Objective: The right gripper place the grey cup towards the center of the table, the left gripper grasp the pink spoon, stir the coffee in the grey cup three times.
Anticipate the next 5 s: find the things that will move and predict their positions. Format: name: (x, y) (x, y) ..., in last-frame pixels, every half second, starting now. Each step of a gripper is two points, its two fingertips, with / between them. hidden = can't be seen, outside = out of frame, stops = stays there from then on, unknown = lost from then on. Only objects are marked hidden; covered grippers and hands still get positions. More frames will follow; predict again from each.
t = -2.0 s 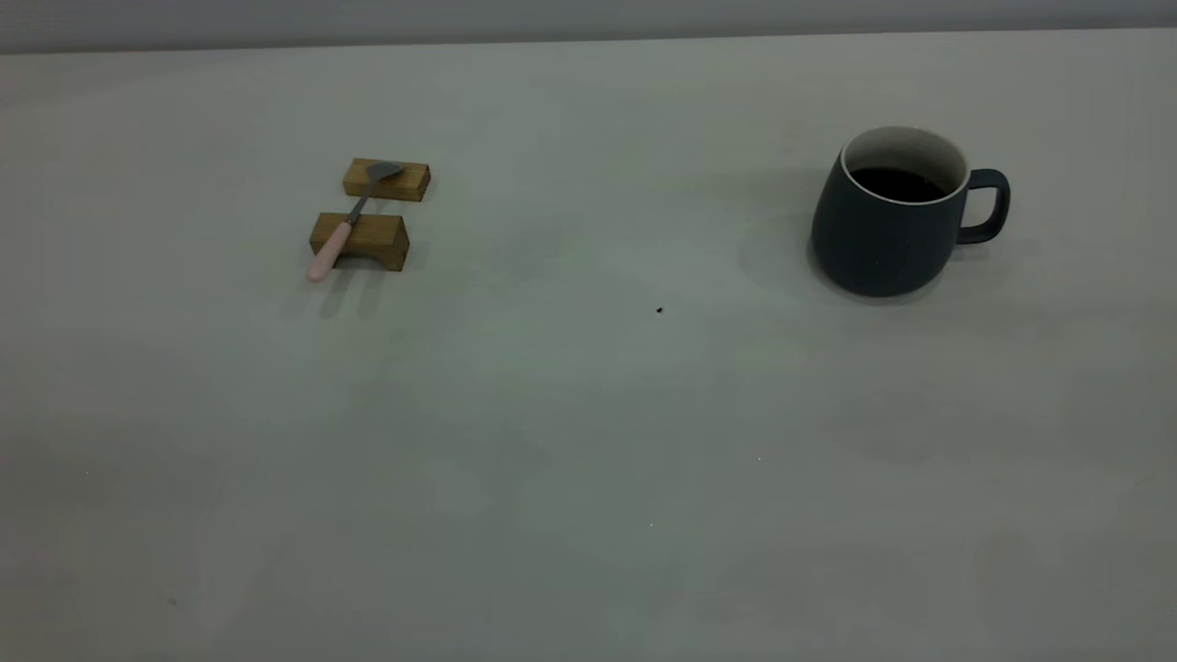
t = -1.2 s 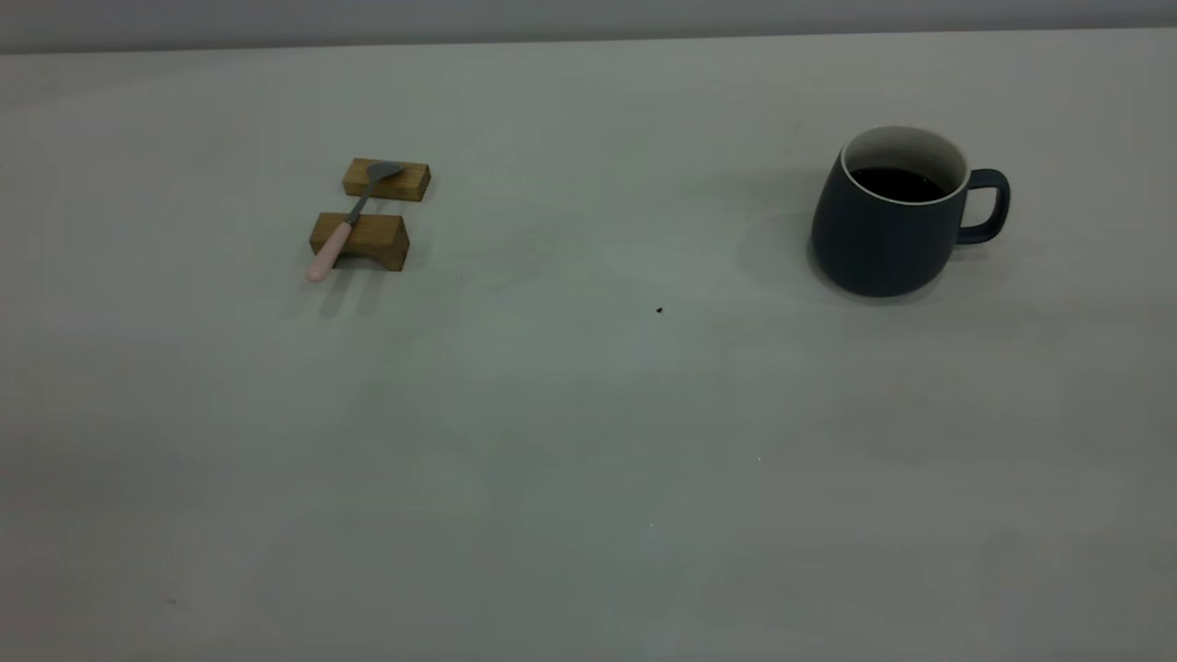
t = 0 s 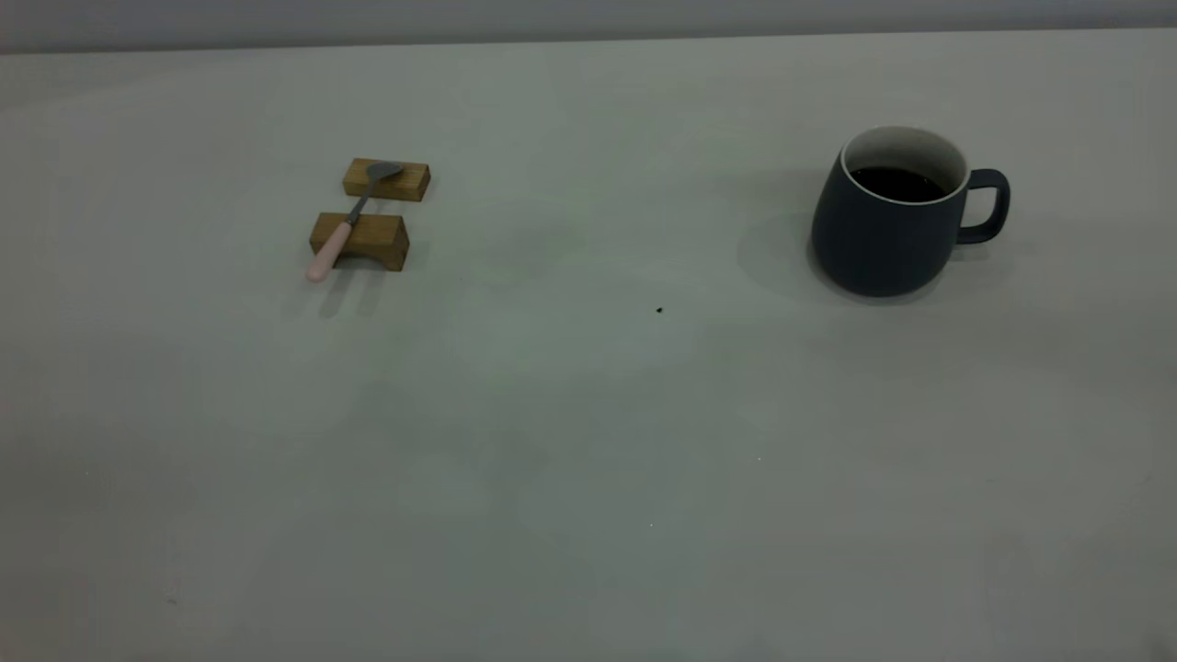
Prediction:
dark grey cup: (901, 211) (901, 211) (901, 211) (883, 211) (792, 211) (700, 210) (624, 209) stops
robot's right gripper: outside outside (1031, 175)/(1038, 127) (1007, 203)/(1003, 159) (955, 230)/(953, 187) (766, 236)/(768, 193) (690, 233)/(697, 191) (773, 57)/(788, 54) outside outside outside

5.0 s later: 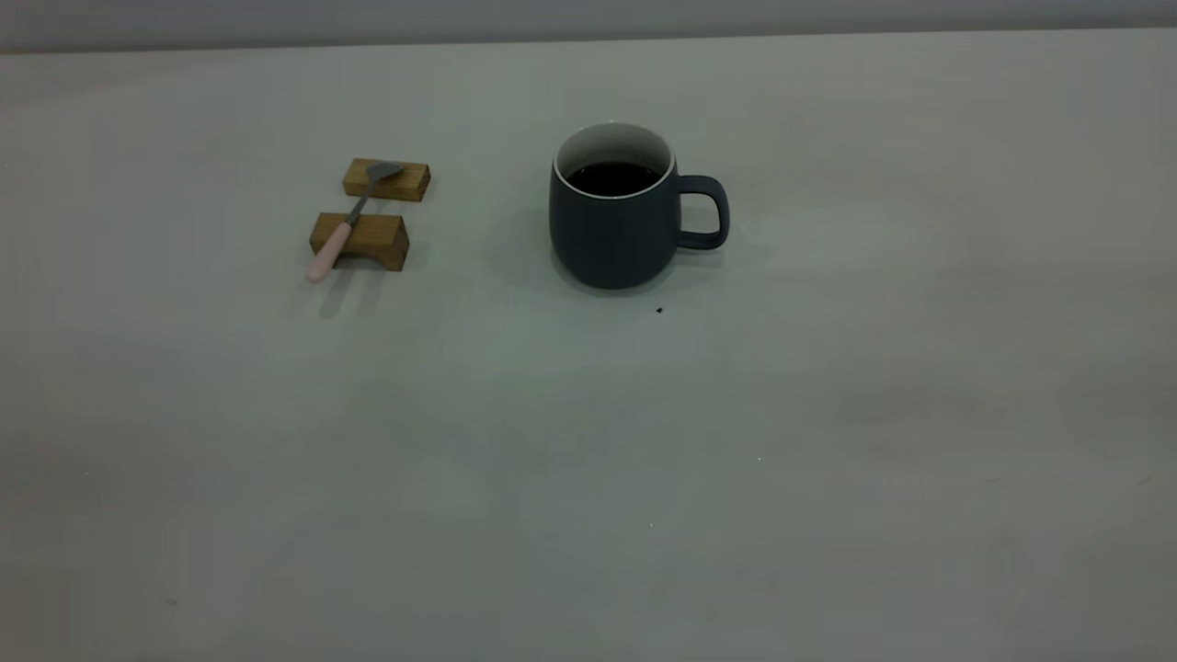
robot's left gripper: outside outside outside outside outside outside/(61, 105) (244, 216)/(312, 209) (267, 231)/(334, 233) (299, 255)/(361, 258) (303, 254)/(360, 256) (321, 276)/(343, 277)

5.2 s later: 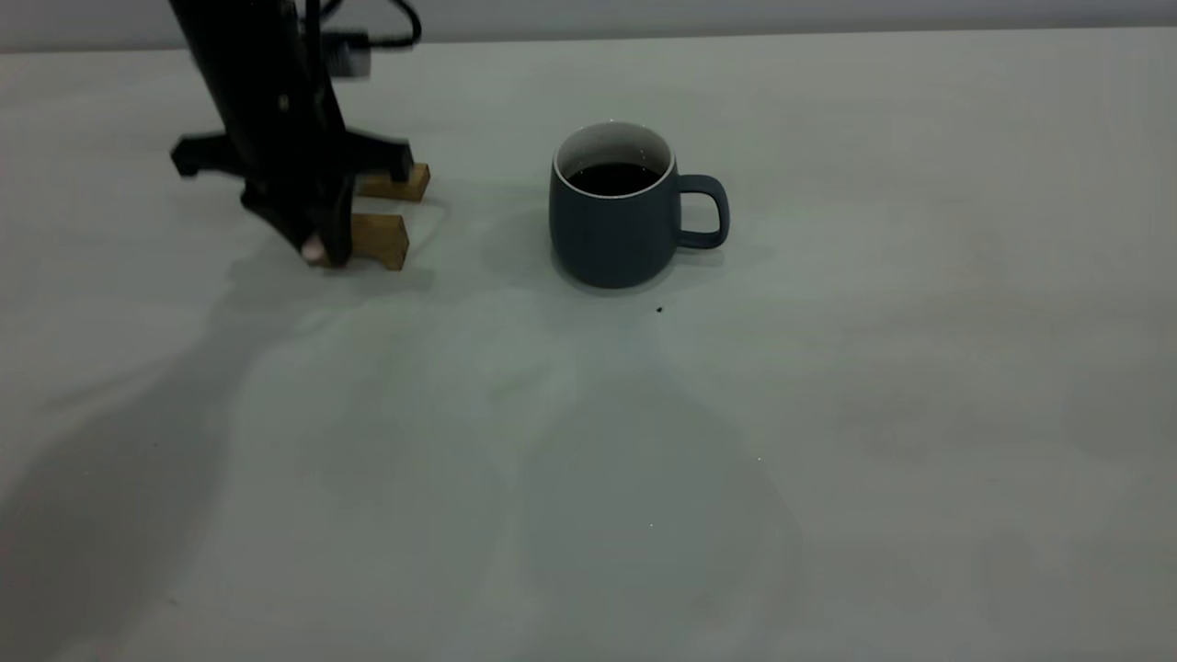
pink-handled spoon: (342, 206) (423, 41) (556, 21) (651, 17) (695, 36) (672, 68) (636, 102) (634, 133) (639, 155) (636, 150) (670, 144)
robot's left gripper: (322, 255)/(341, 256) (457, 68)/(476, 55) outside outside outside outside (686, 101)/(682, 93) (708, 71)/(702, 62) (686, 117)/(683, 108) (698, 91)/(693, 81) (733, 103)/(730, 94)

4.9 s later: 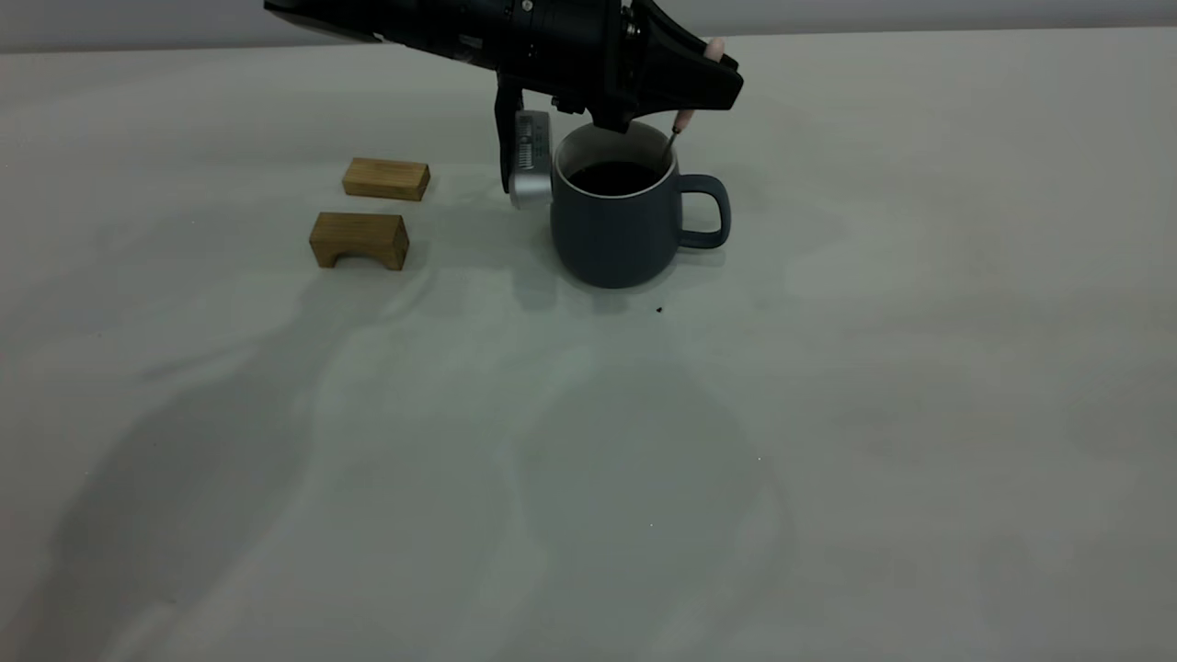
pink-handled spoon: (671, 142) (664, 152) (657, 162) stops
robot's left gripper: (734, 97)/(731, 86) (685, 92)/(682, 84) (672, 96)/(668, 88) (687, 117)/(705, 47) (597, 65)/(666, 11) outside outside outside outside outside outside

